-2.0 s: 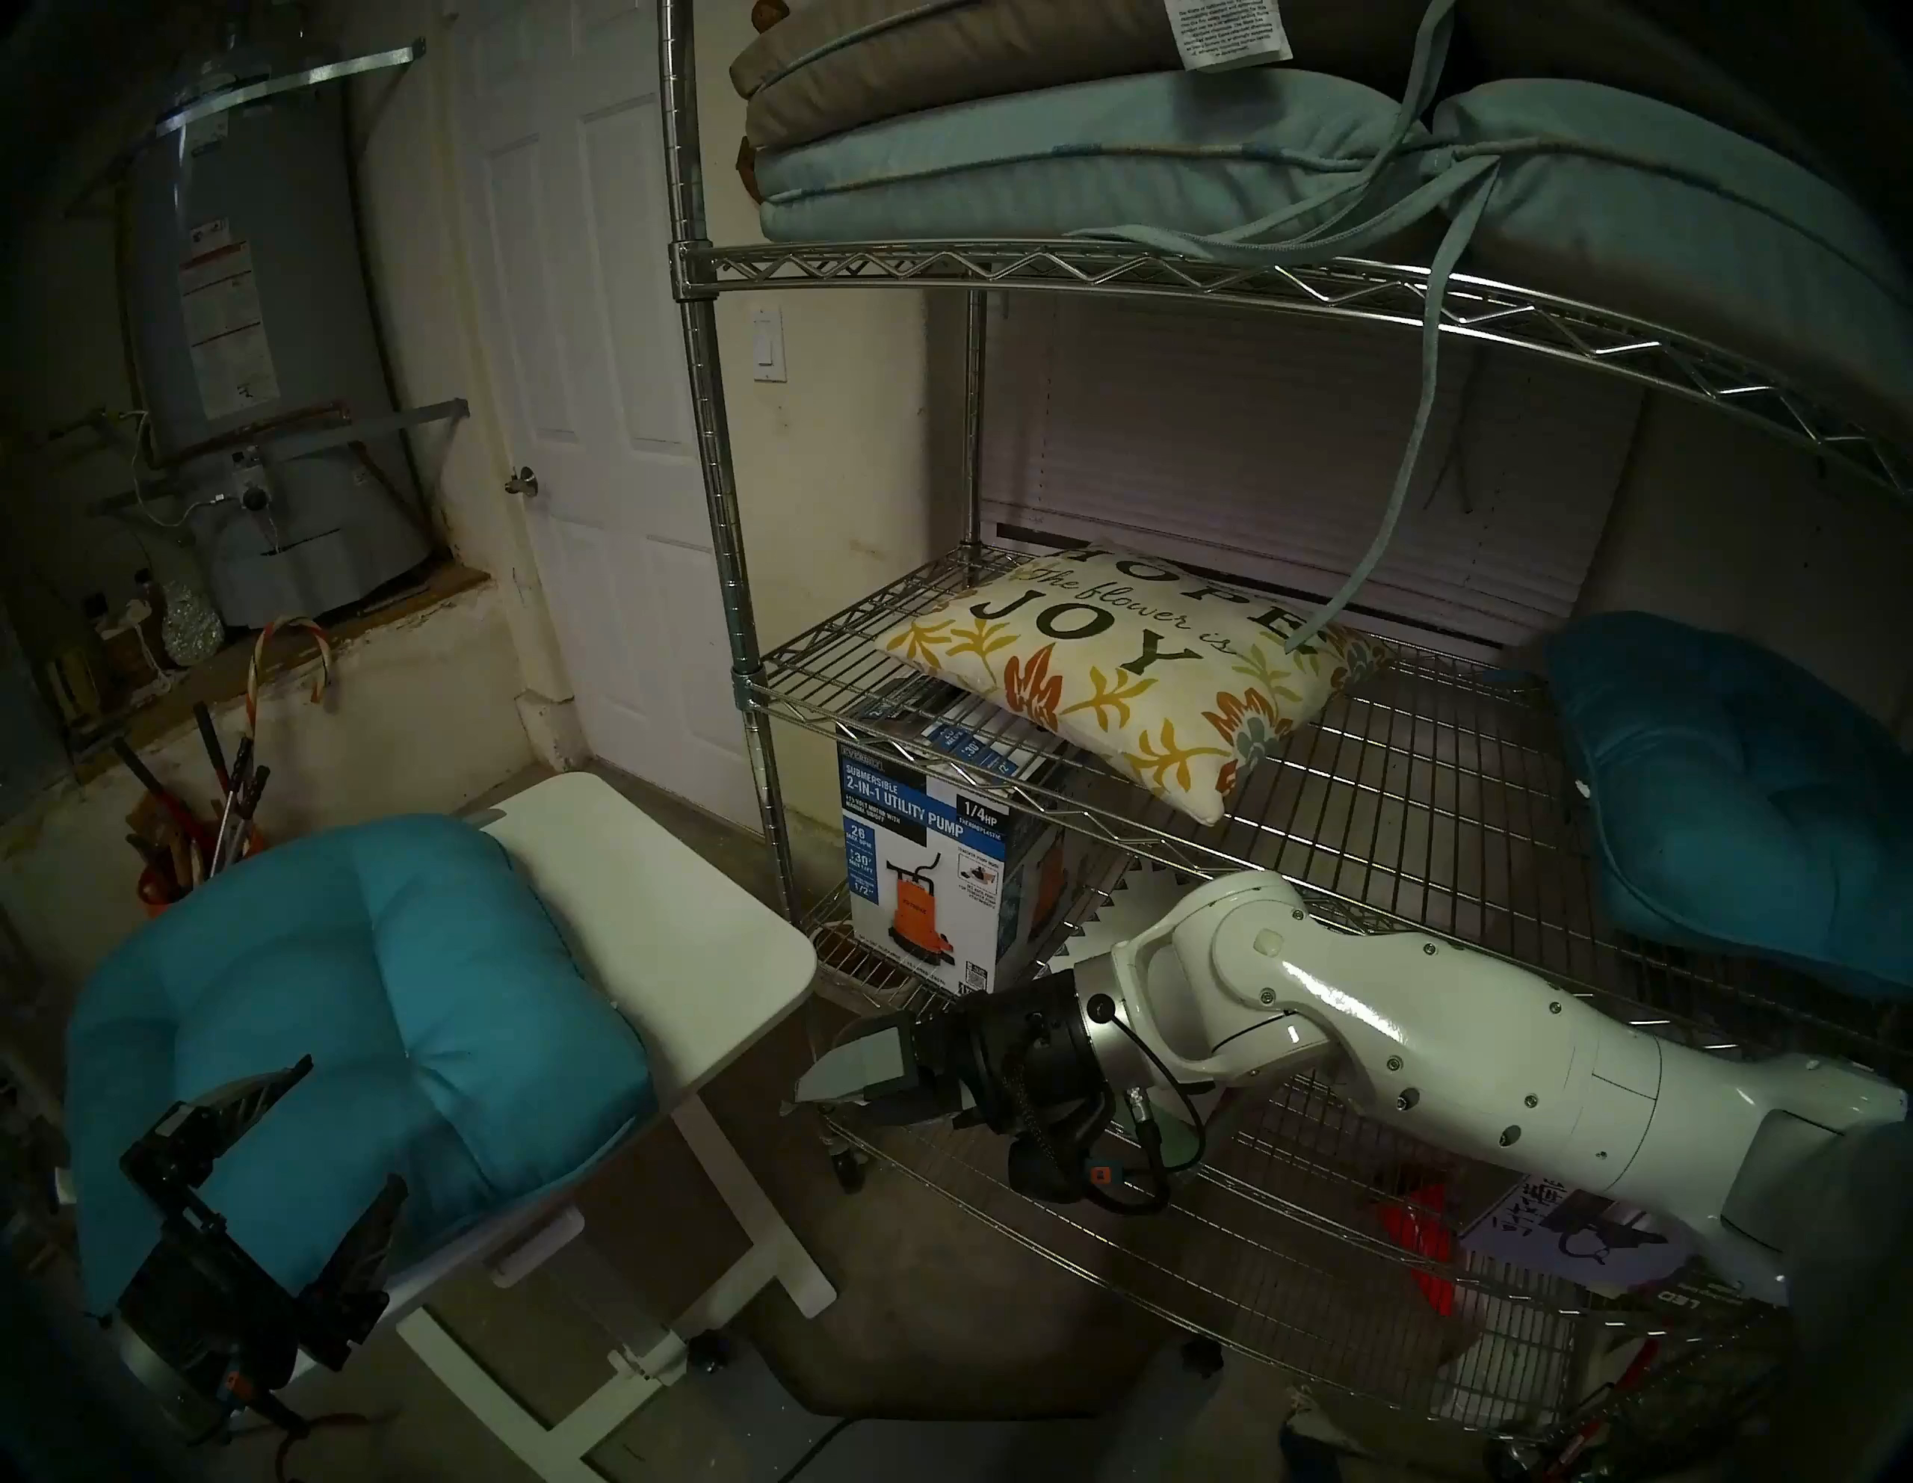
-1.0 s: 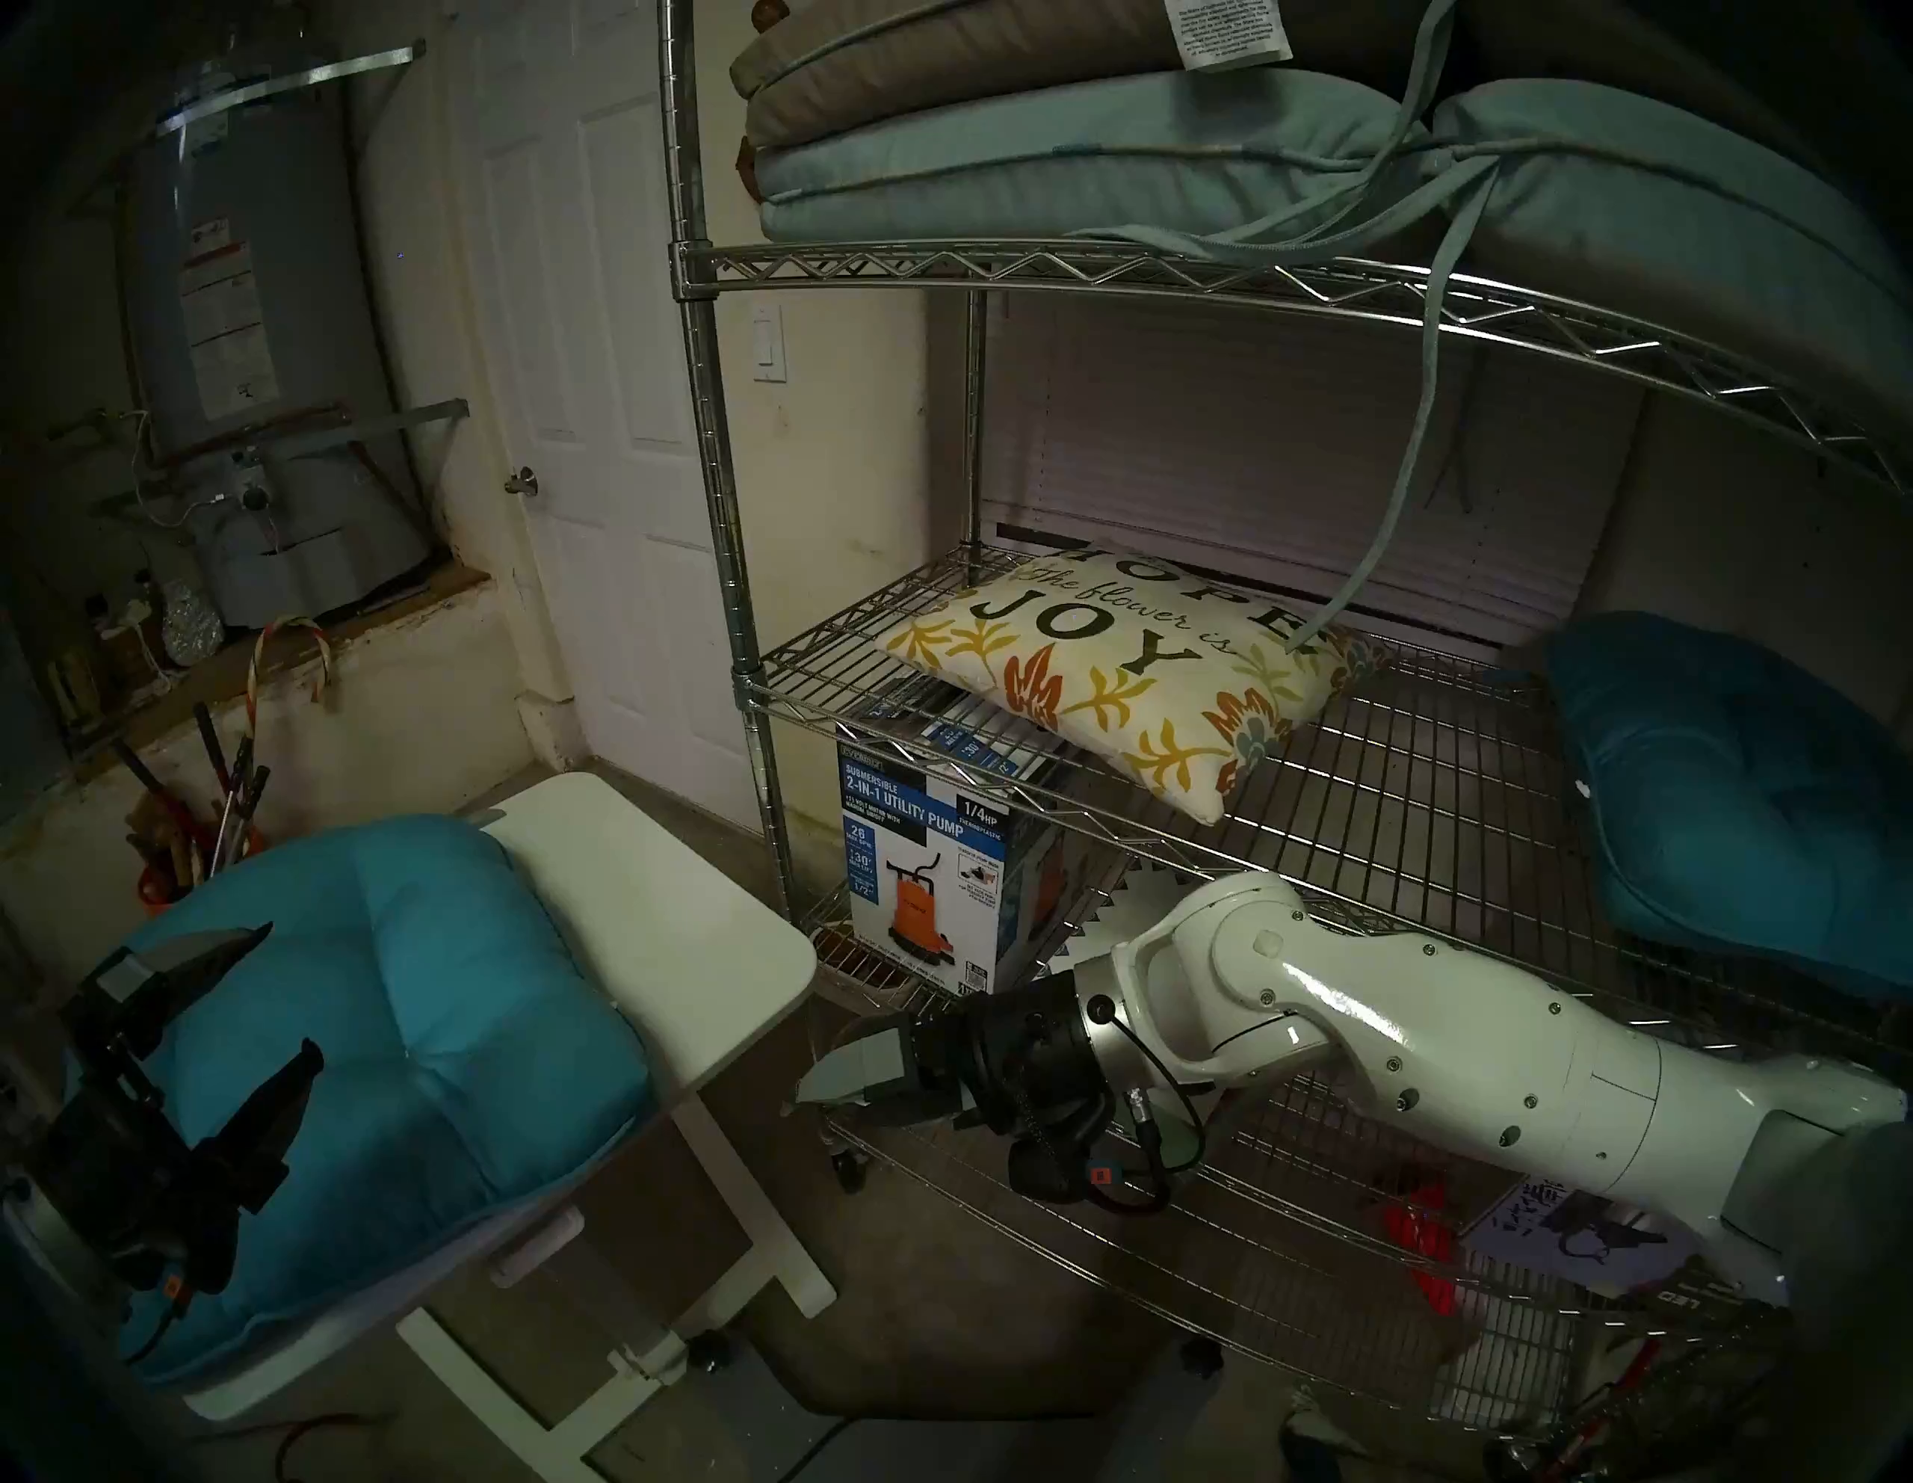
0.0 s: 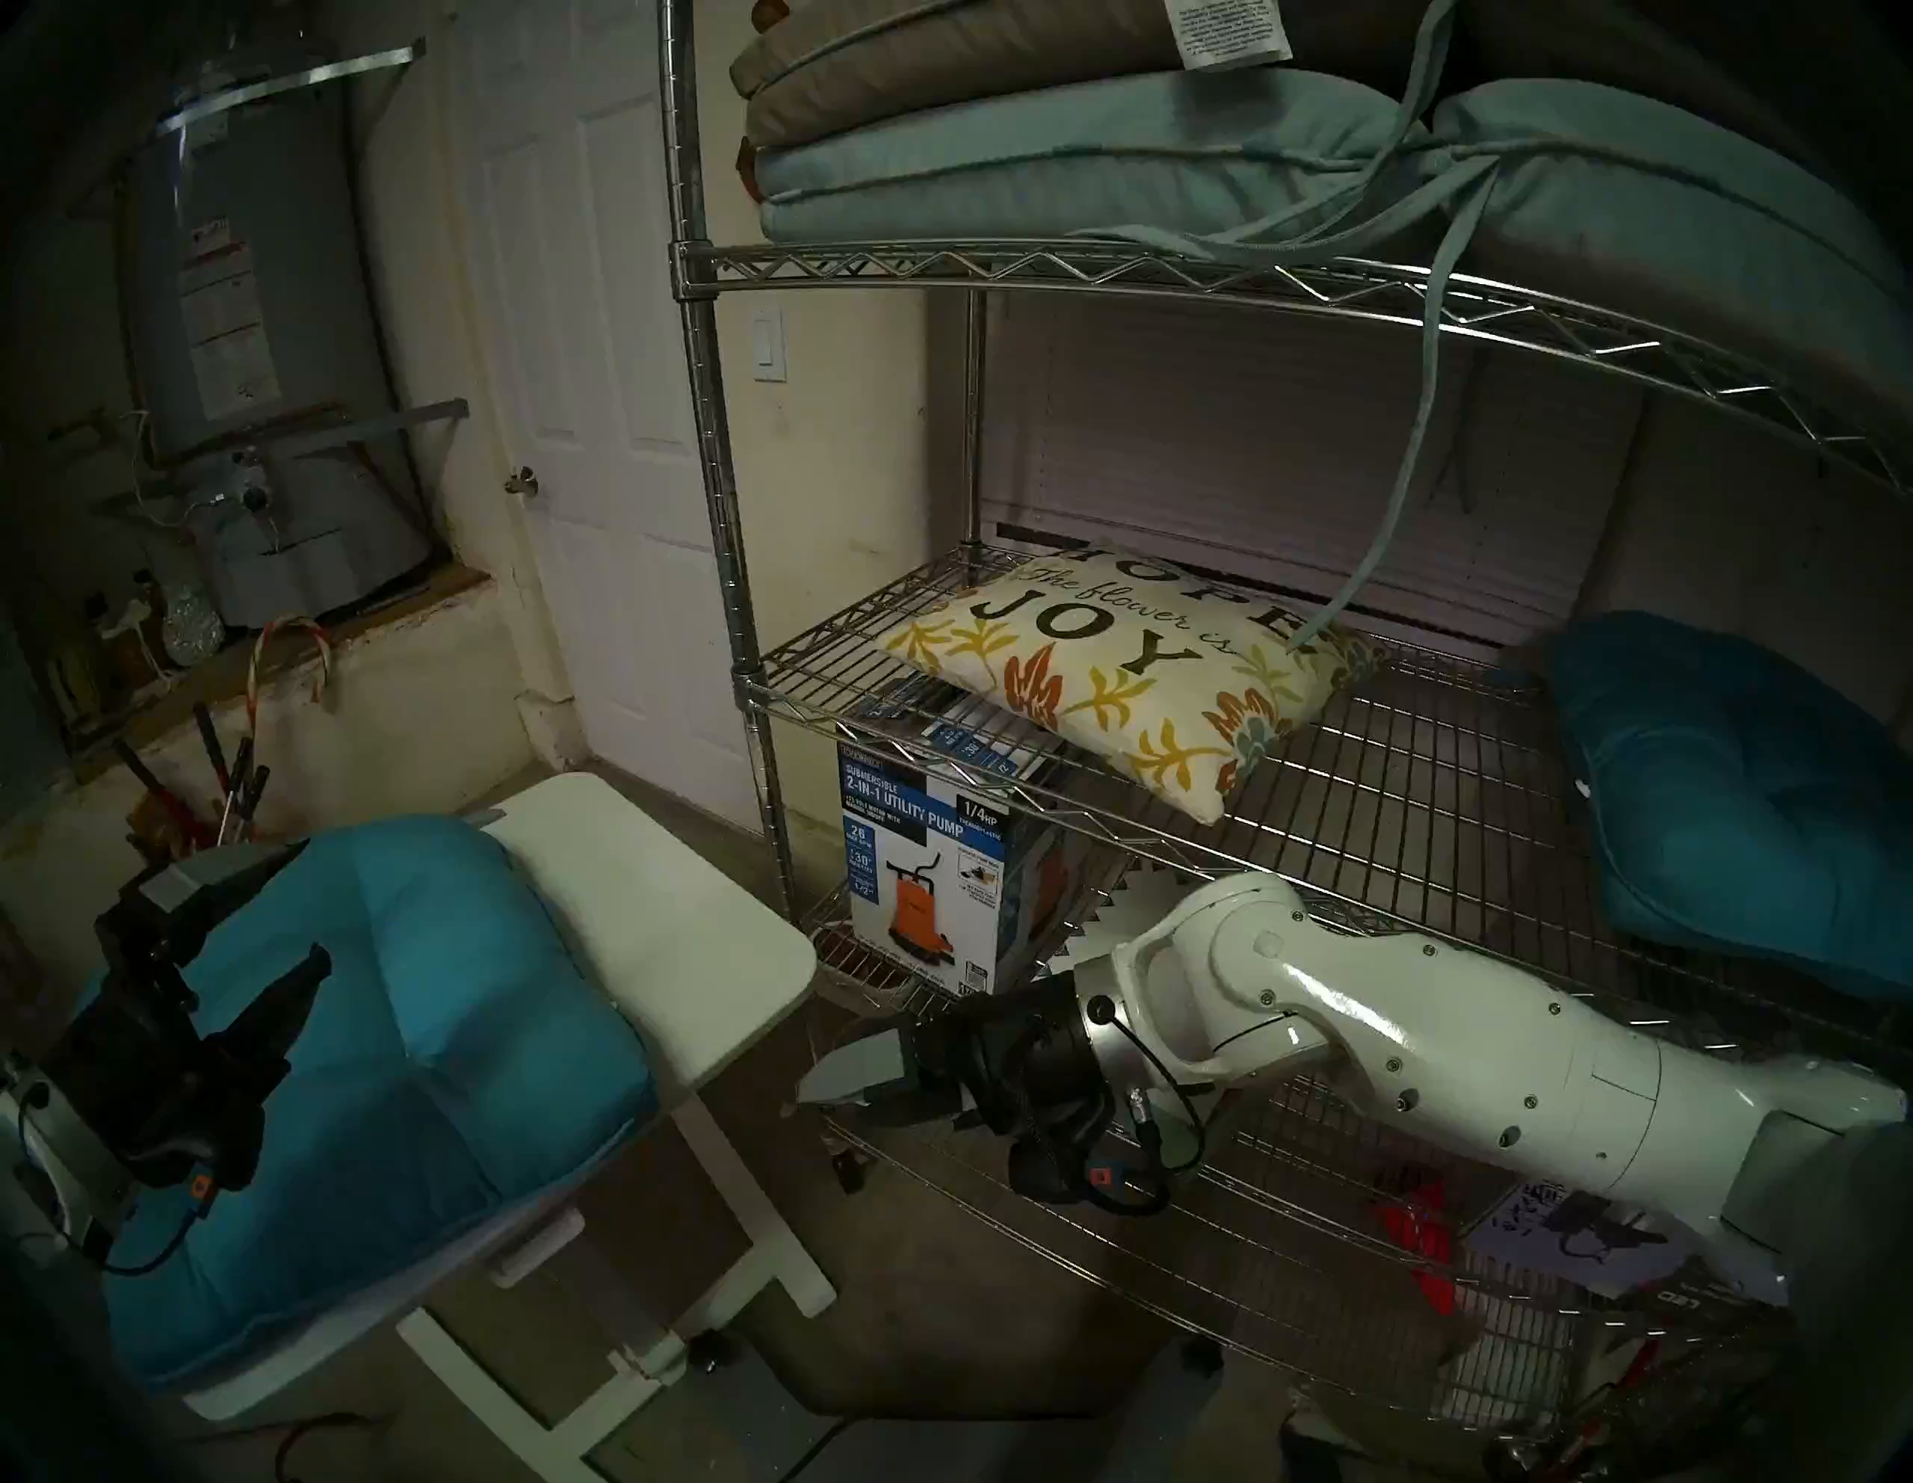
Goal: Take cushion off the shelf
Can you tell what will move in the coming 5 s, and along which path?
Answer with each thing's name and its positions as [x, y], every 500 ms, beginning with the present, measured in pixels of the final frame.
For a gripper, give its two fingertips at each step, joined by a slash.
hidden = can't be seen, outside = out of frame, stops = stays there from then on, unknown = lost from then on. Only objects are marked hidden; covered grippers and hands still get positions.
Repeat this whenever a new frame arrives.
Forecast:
robot's left gripper: [294, 849]/[325, 950] [388, 724]/[407, 826] [510, 684]/[512, 781] [618, 661]/[605, 752] [649, 598]/[634, 693] [527, 614]/[520, 721] [440, 673]/[444, 784] [431, 696]/[440, 807] stops
robot's right gripper: [798, 1089]/[858, 1107] [799, 1089]/[858, 1107] [799, 1089]/[858, 1107] [799, 1089]/[858, 1107] [799, 1089]/[858, 1107] [799, 1089]/[858, 1107] [811, 1079]/[870, 1094] [887, 1003]/[948, 1018] [964, 757]/[984, 834] [1014, 785]/[1021, 871] [1081, 775]/[1087, 858]

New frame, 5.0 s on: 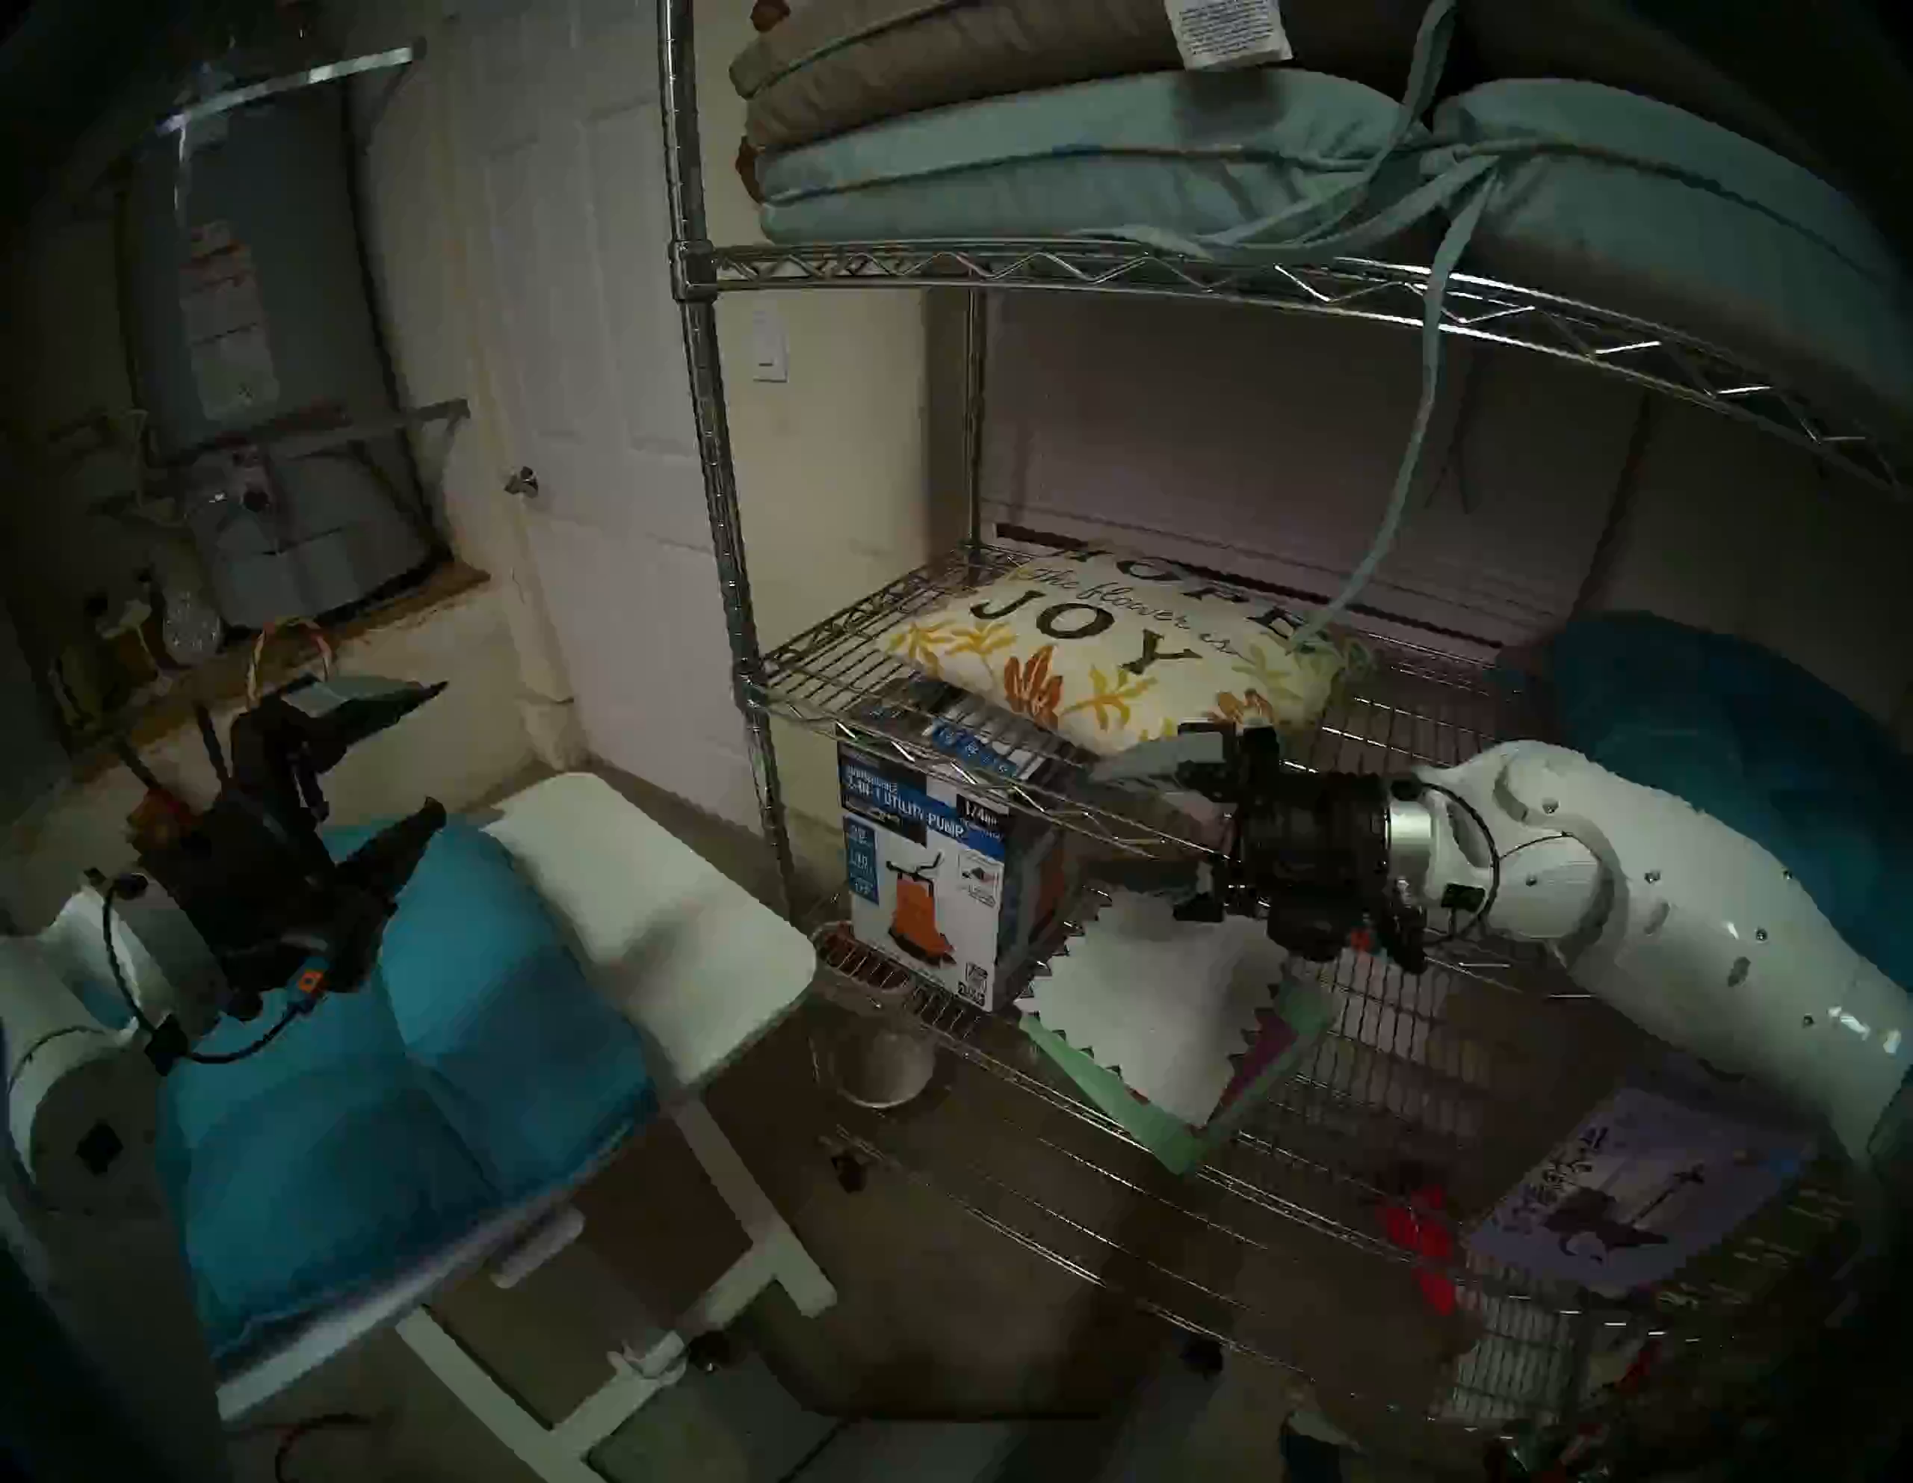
floral lettered cushion: [1127, 664] [1127, 664] [1127, 664] [1127, 664] [1127, 662] [1120, 663] [1094, 685] [1084, 695] [1080, 701] stops
robot's right gripper: [1081, 775]/[1087, 858] [1104, 791]/[1111, 870] [1126, 714]/[1132, 796] [1124, 713]/[1136, 793] [1109, 727]/[1124, 801] [1086, 777]/[1086, 780] [965, 842]/[967, 844] [901, 856]/[902, 859] [876, 845]/[918, 907] [917, 862]/[956, 925] [984, 877]/[1018, 942]

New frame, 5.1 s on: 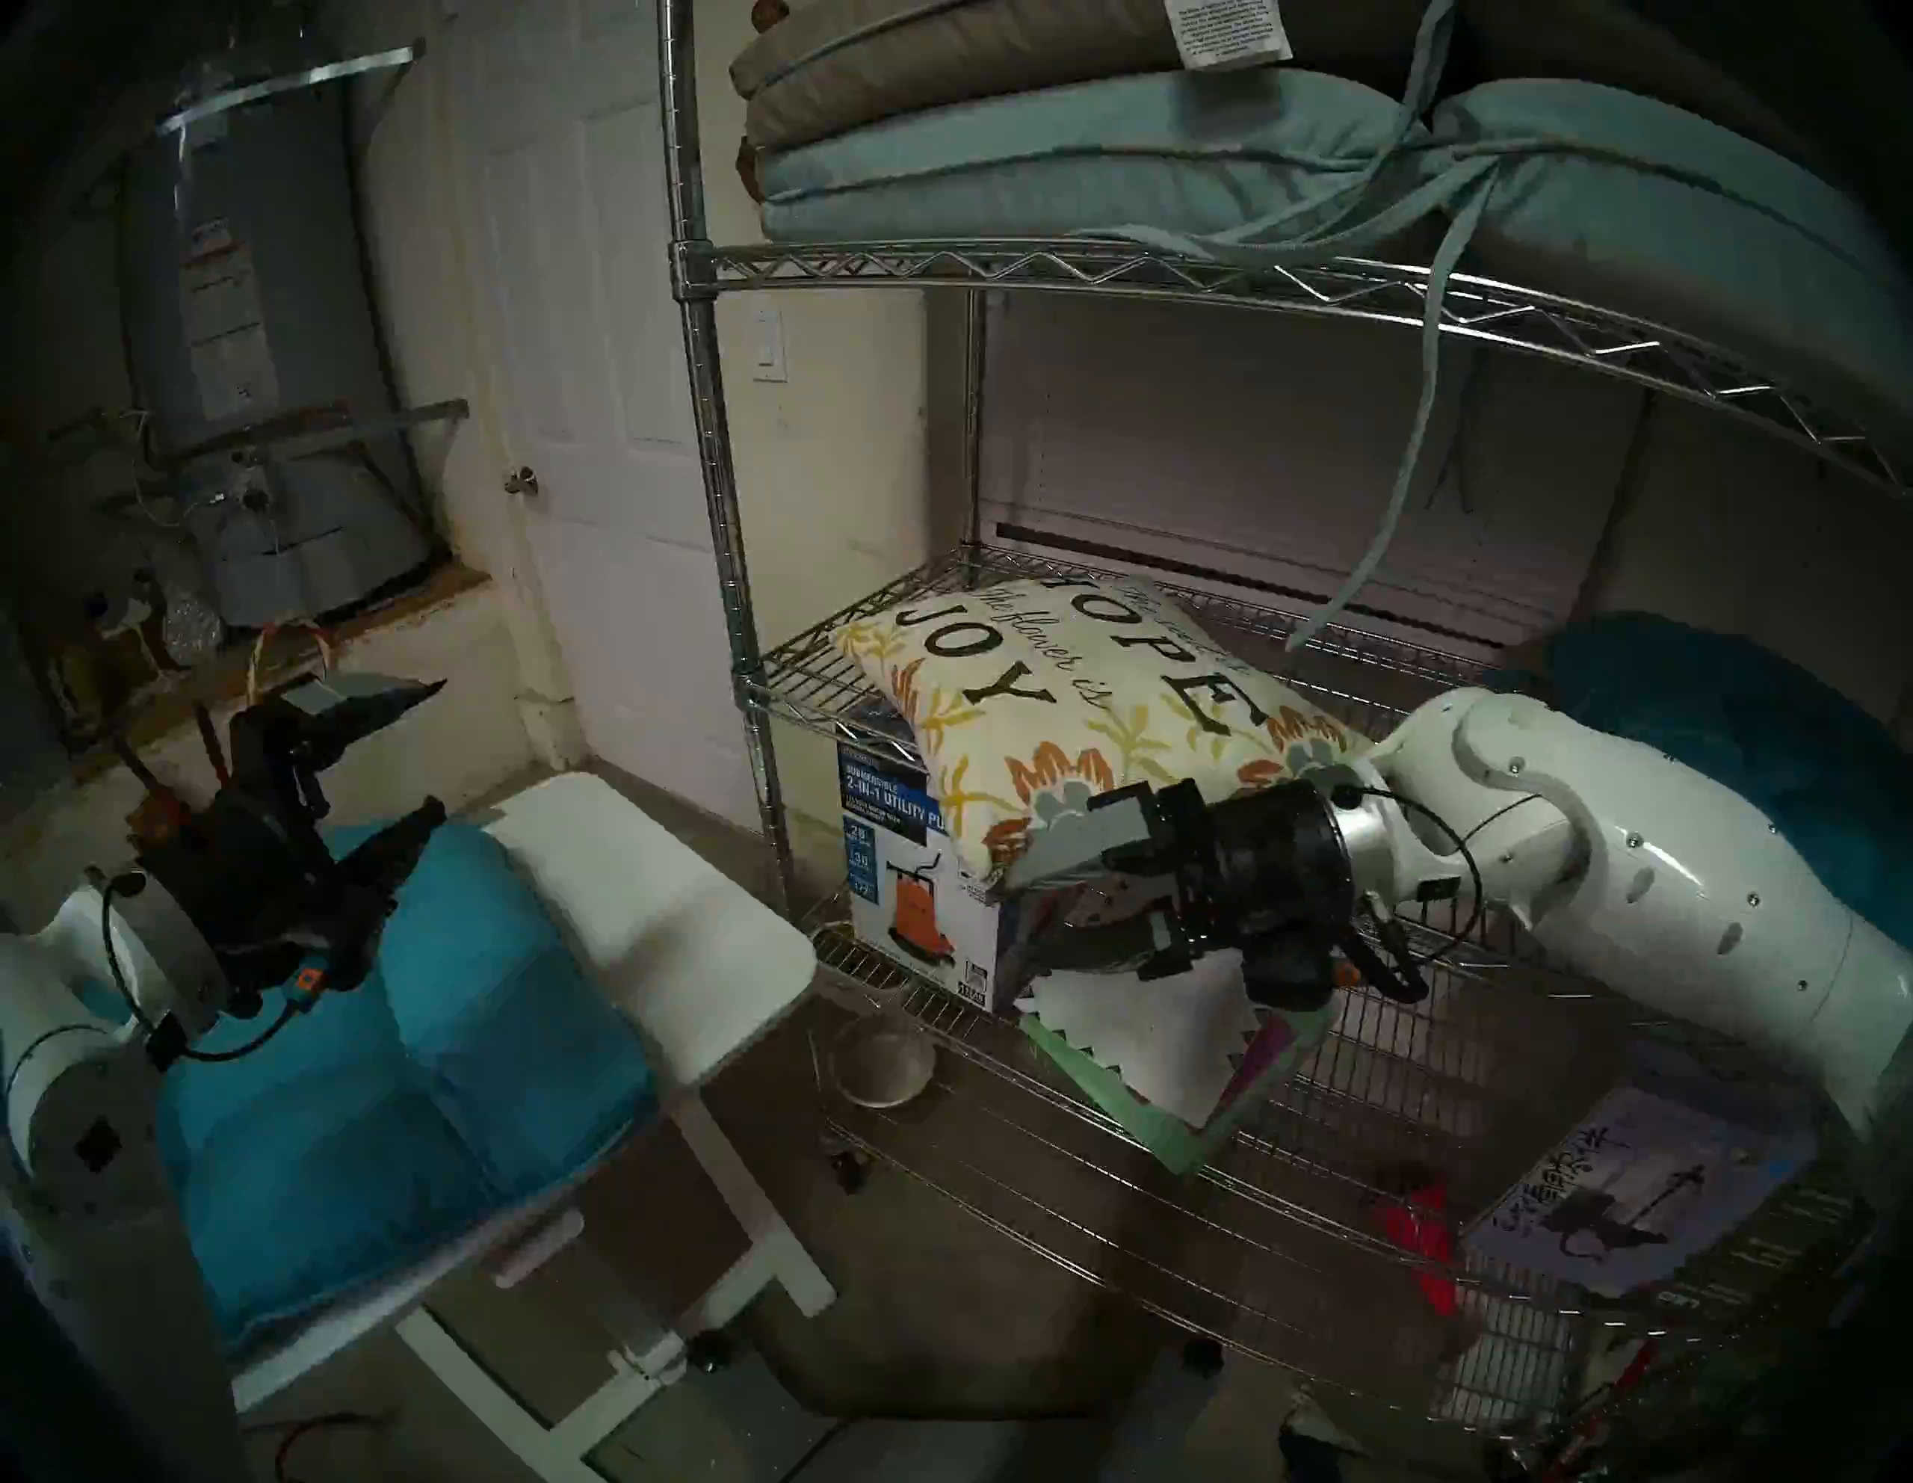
robot's left gripper: [427, 690]/[439, 801] [427, 690]/[439, 801] [440, 691]/[452, 801] [492, 657]/[505, 766] [586, 626]/[590, 735] [661, 623]/[658, 730] [733, 648]/[727, 751] [812, 647]/[795, 744] [875, 630]/[853, 727] [908, 645]/[883, 744] [919, 657]/[893, 753]
robot's right gripper: [1004, 883]/[1037, 948] [1071, 898]/[1102, 964] [1083, 894]/[1114, 961] stops

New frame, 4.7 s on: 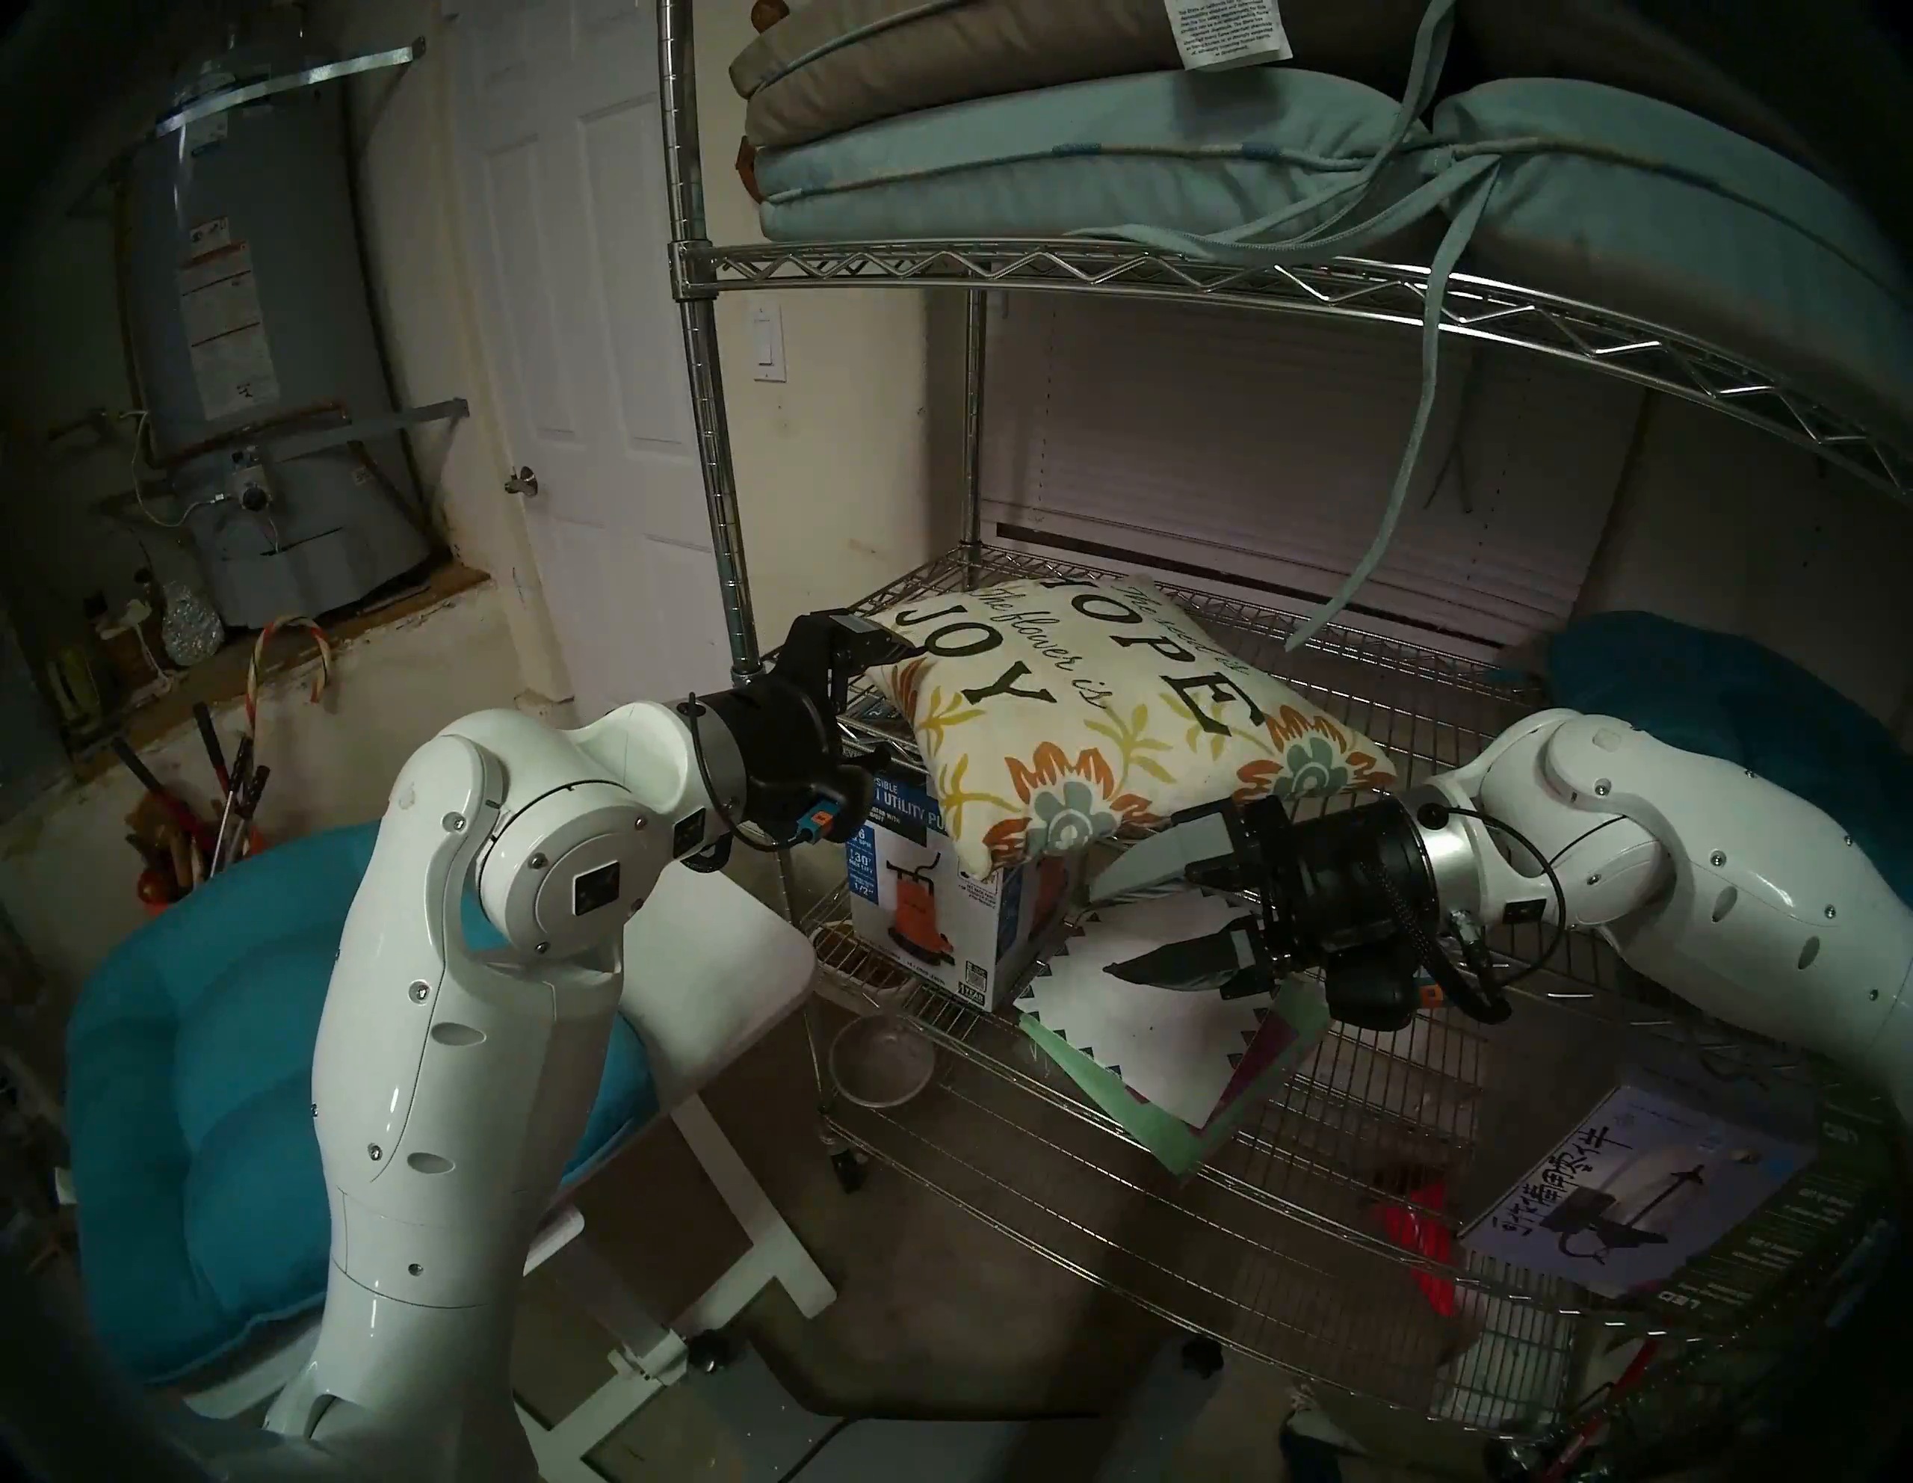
floral lettered cushion: [1082, 712] [1082, 712] [1085, 710] [1079, 711] [1058, 716] [1030, 716] [999, 714] [968, 712] [912, 706] [870, 703] [810, 694]
robot's left gripper: [916, 650]/[890, 749] [918, 669]/[891, 763] [931, 672]/[901, 760] [945, 650]/[921, 735] [902, 692]/[901, 696] [865, 690]/[864, 693] [835, 652]/[834, 655] [801, 645]/[801, 648] [747, 634]/[747, 637] [706, 624]/[706, 628] [627, 596]/[627, 600]

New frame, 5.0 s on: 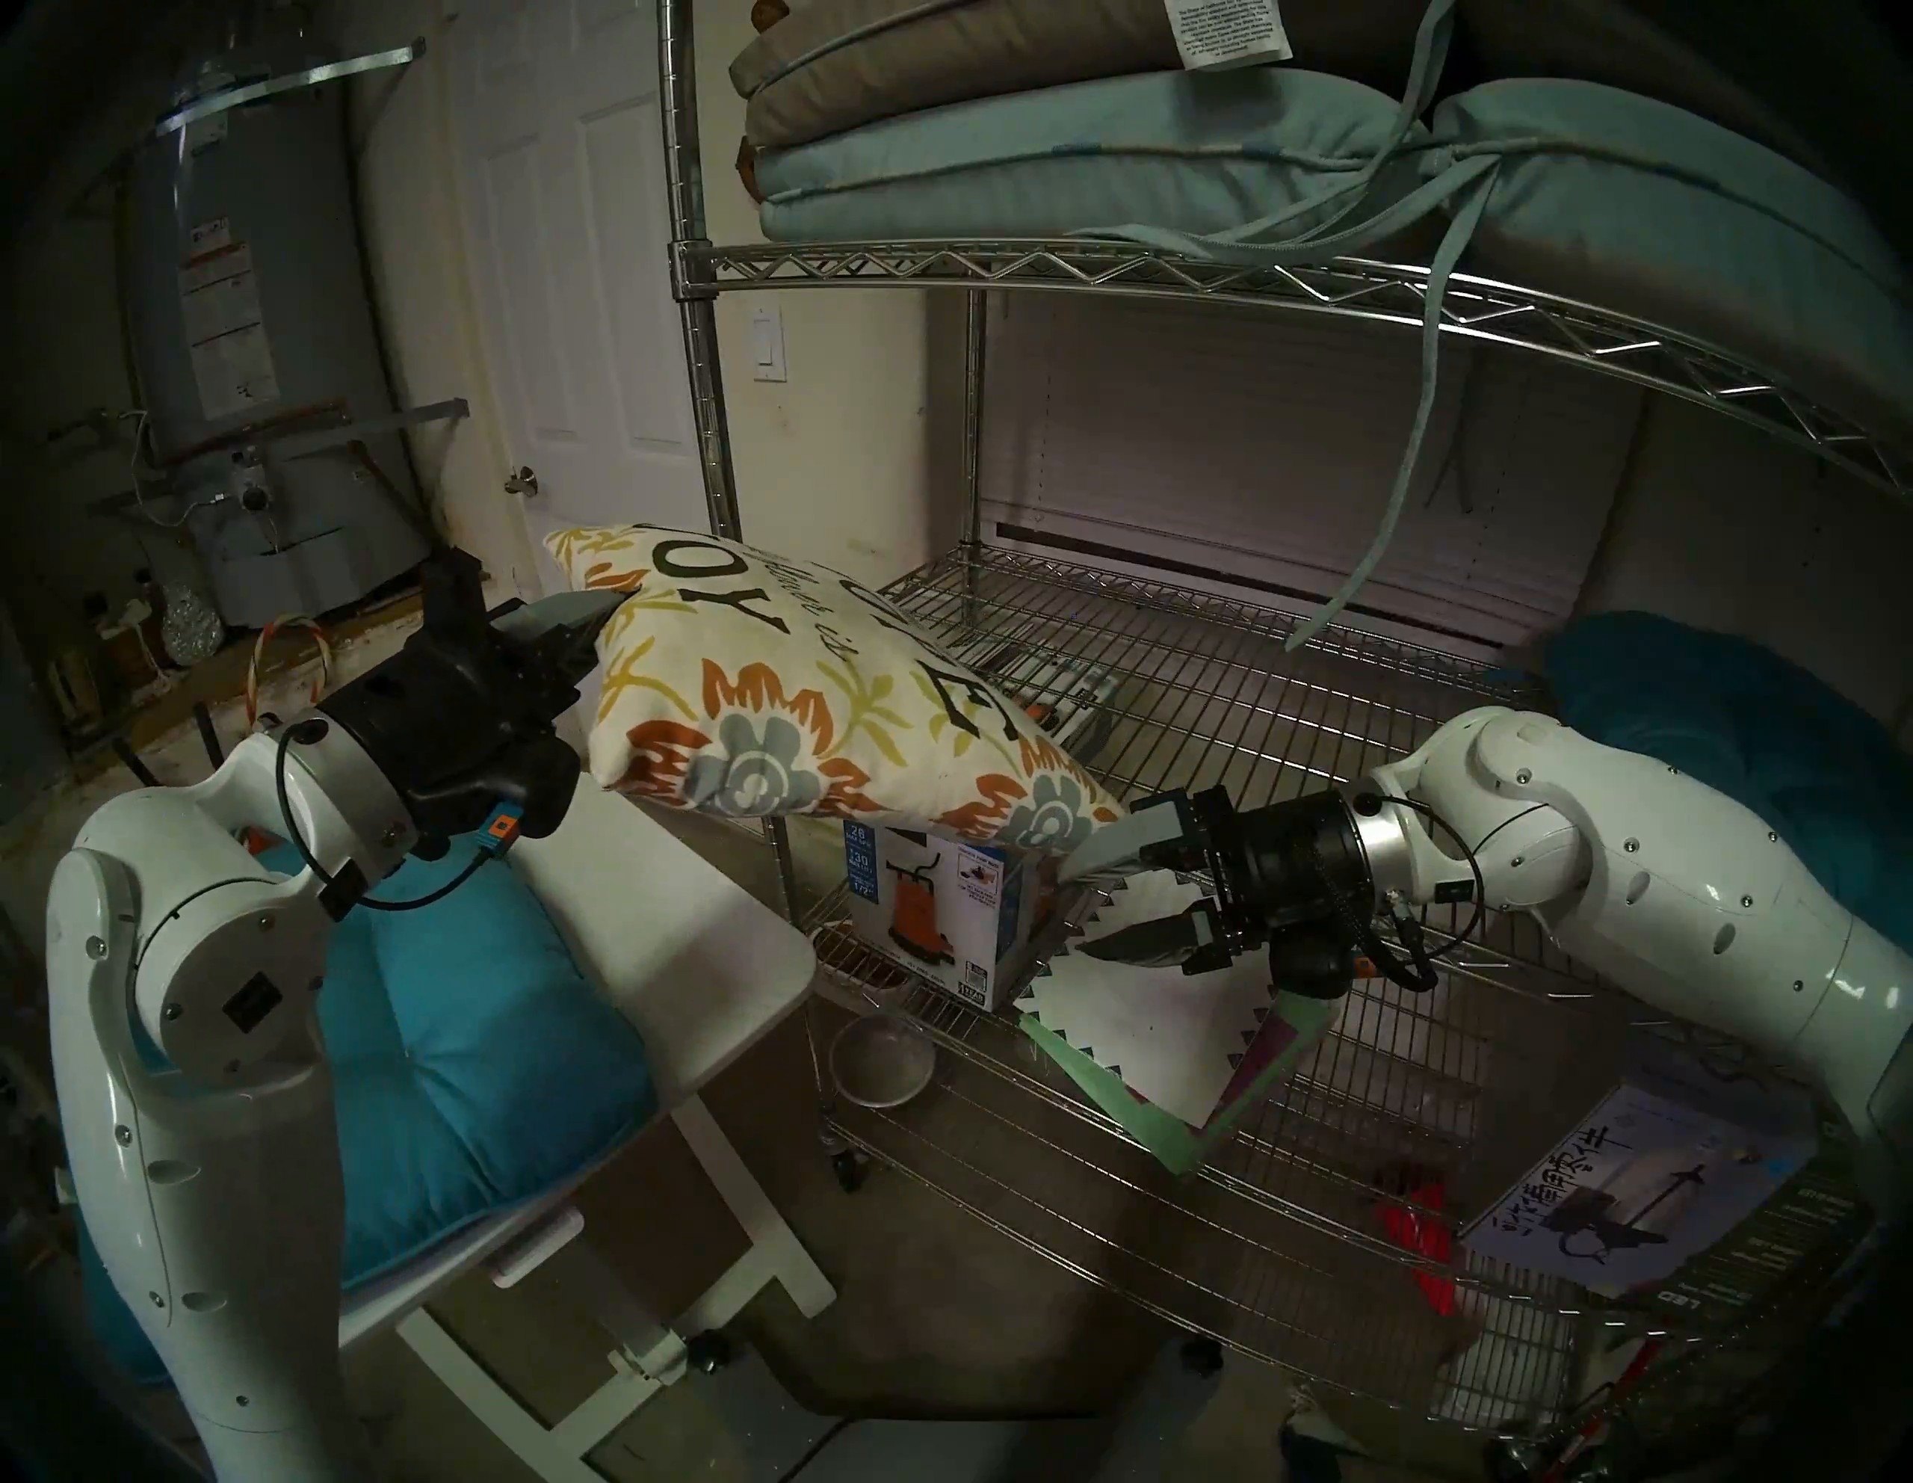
floral lettered cushion: [810, 694] [755, 701] [713, 695] [650, 708] [589, 726] [471, 751] [380, 777] [317, 806] [289, 846] [264, 898] [260, 936]
robot's left gripper: [627, 596]/[627, 600] [574, 585]/[575, 589] [547, 570]/[548, 574] [504, 556]/[505, 560] [440, 583]/[441, 587] [351, 578]/[353, 582] [254, 605]/[256, 610] [169, 621]/[170, 624] [136, 673]/[137, 677] [133, 799]/[134, 802] [131, 880]/[132, 883]

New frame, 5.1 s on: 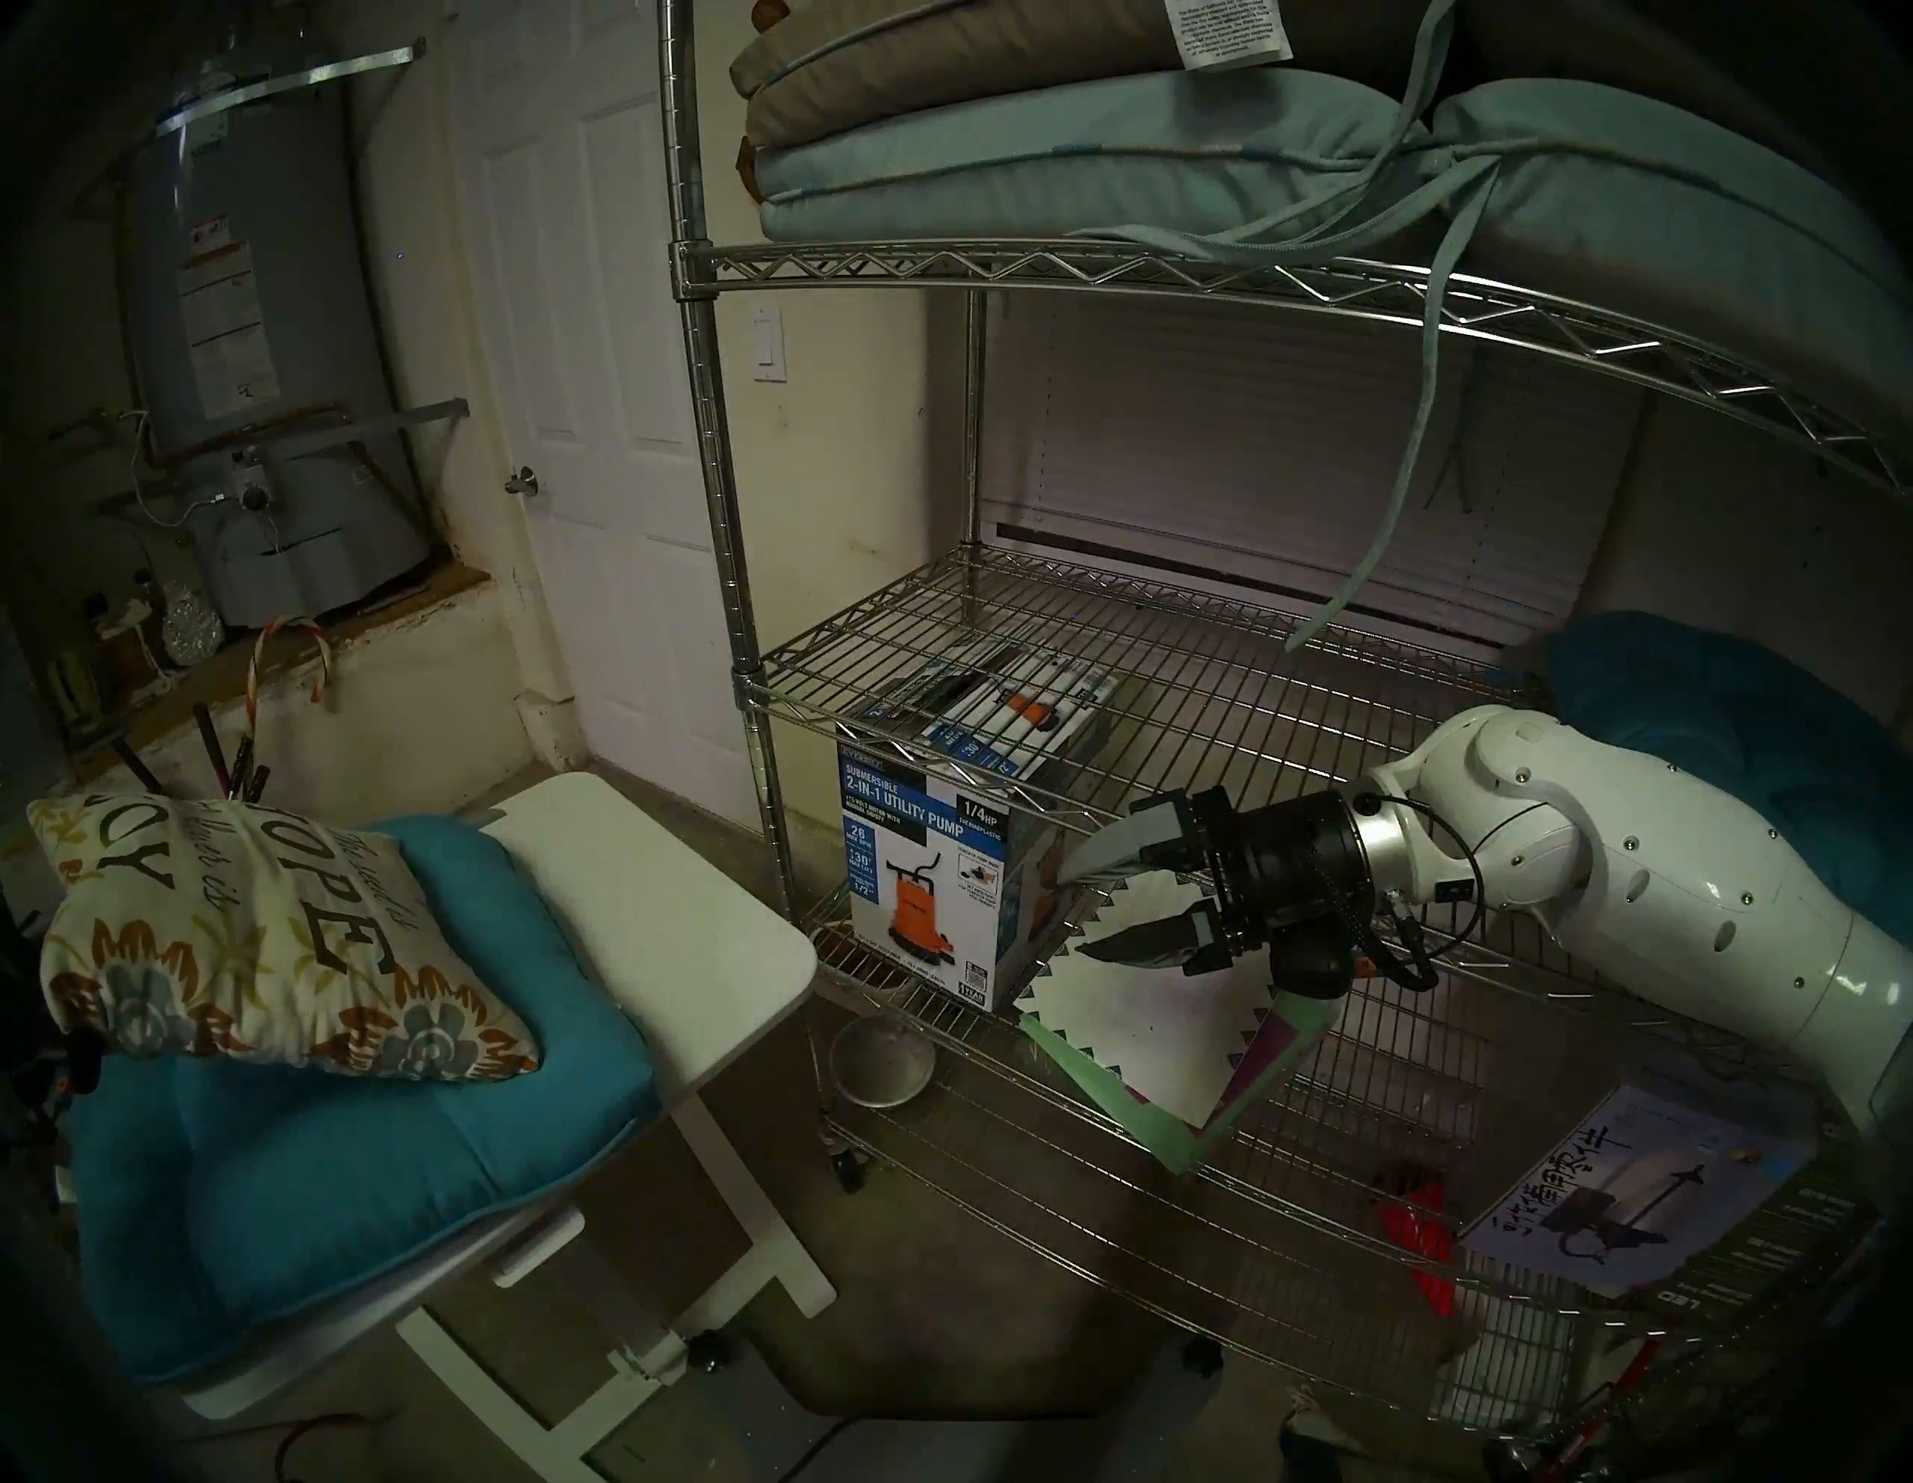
floral lettered cushion: [260, 942] [260, 969] [258, 991] [259, 1005] [255, 1017] stops
robot's left gripper: [134, 893]/[134, 896] [144, 966]/[145, 969] outside stops

